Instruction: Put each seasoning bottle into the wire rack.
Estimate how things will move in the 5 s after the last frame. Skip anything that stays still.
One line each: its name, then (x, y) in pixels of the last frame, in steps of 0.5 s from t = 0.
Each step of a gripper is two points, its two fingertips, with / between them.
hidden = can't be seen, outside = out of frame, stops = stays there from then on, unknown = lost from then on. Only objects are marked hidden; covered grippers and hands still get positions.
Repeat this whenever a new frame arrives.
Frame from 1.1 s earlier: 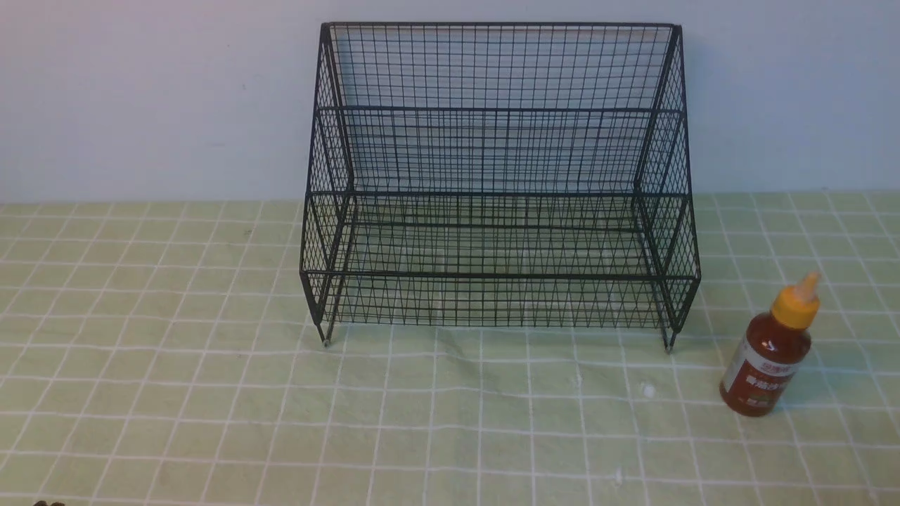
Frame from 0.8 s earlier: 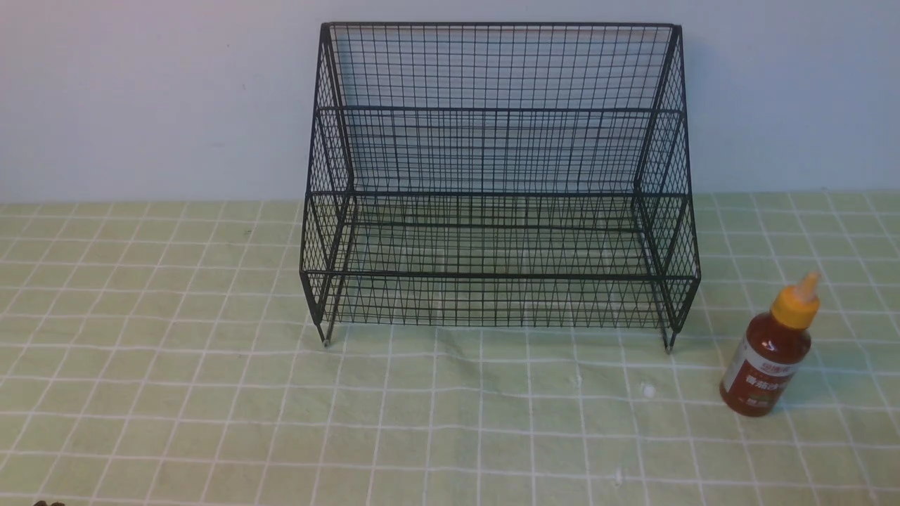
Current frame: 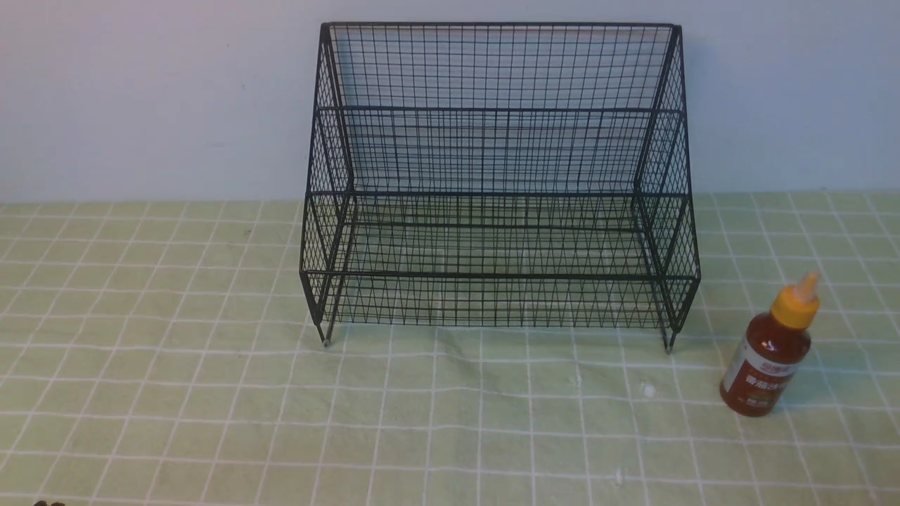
red sauce bottle with yellow cap: (769, 354) (769, 354) (769, 354) (769, 354) (756, 332) (716, 264) (677, 197) (647, 197) (632, 240) (630, 252) (630, 252)
robot's right gripper: outside outside outside (886, 285)/outside (770, 297)/(851, 288) (789, 300)/(828, 294) (768, 92)/(809, 88) (643, 160)/(676, 154) (631, 191)/(662, 184) (624, 184)/(665, 175) outside

